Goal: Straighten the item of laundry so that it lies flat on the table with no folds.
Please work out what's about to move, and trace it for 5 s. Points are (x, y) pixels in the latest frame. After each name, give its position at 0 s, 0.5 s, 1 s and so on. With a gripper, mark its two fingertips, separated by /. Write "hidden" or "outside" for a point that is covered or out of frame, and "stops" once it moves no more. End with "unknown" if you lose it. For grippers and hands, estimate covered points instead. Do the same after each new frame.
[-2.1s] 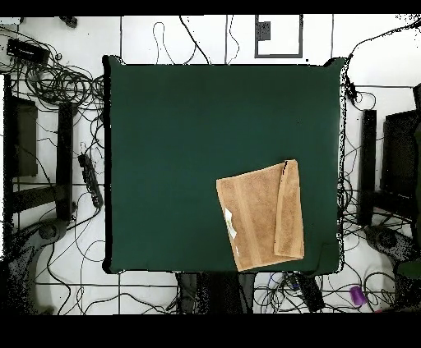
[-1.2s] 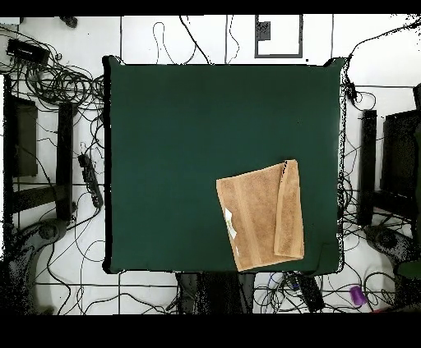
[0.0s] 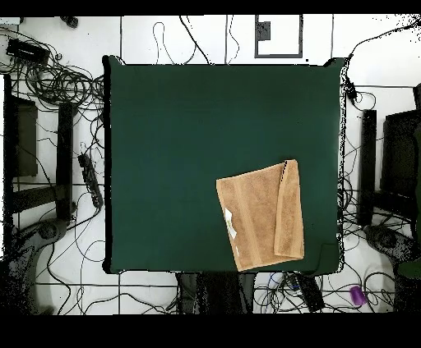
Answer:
gripper: outside outside (416, 153)/outside (401, 153)/(417, 147) (386, 152)/(402, 147) (373, 154)/(389, 150) (360, 154)/(375, 152) (363, 153)/(378, 152) (397, 153)/(413, 153) outside outside

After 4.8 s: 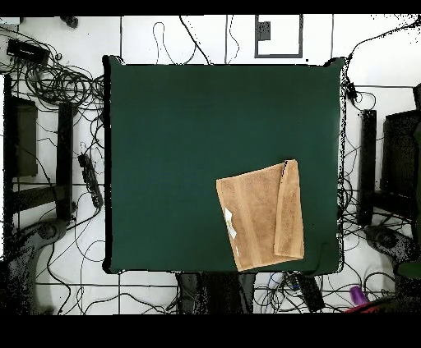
gripper: outside outside outside outside outside outside (413, 153)/outside (392, 151)/(406, 155) (383, 147)/(394, 155) (364, 157)/(373, 164) (346, 158)/(353, 166)

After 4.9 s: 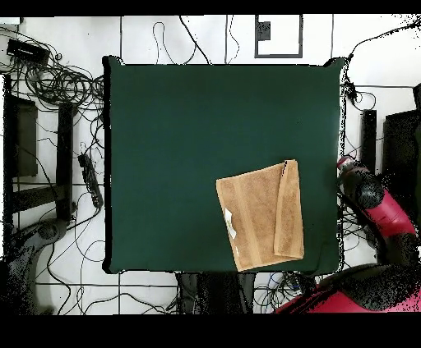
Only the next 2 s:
gripper: (346, 159)/(354, 167) (353, 151)/(359, 160) (342, 154)/(346, 163) (343, 155)/(347, 164) (348, 172)/(353, 181)

